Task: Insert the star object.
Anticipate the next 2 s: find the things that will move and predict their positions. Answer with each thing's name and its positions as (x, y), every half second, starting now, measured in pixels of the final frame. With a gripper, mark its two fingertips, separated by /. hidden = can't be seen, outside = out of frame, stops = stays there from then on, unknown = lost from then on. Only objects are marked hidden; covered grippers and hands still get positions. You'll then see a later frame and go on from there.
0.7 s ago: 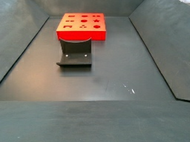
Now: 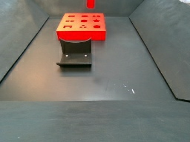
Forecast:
red star peg: (91, 0) (94, 6) (97, 11) (99, 14) (99, 15)
robot gripper: outside outside (93, 7)/(102, 8) (95, 10)/(104, 11) (95, 12)/(104, 12)

